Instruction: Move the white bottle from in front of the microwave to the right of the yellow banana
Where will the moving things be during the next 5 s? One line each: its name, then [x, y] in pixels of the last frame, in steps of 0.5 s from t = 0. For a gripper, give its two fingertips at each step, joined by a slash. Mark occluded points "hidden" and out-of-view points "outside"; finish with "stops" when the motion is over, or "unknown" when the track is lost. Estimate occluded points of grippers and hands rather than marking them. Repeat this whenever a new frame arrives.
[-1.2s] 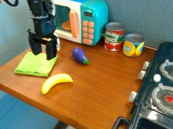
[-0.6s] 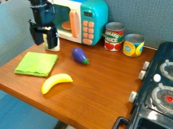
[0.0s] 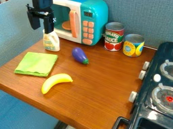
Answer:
white bottle: [51, 39] [51, 39] [51, 39] [50, 39] [49, 39] [48, 39] [49, 37] [57, 34] [77, 52] [90, 67] [94, 77]
black robot gripper: [36, 29]/[49, 33] [36, 25]/[48, 29] [35, 23]/[48, 27] [36, 25]/[48, 28] [38, 27]/[47, 29] [40, 28]/[47, 30] [41, 25]/[48, 27] [48, 22]/[55, 24] [69, 37]/[76, 41] [84, 51]/[91, 56] [88, 61]/[95, 66]

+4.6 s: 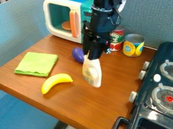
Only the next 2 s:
white bottle: [92, 70] [94, 79] [95, 85] stops
black robot gripper: [86, 54]/[93, 59] [88, 63]/[95, 68] [90, 69]/[96, 75] [87, 66]/[98, 75] [77, 48]/[91, 57]

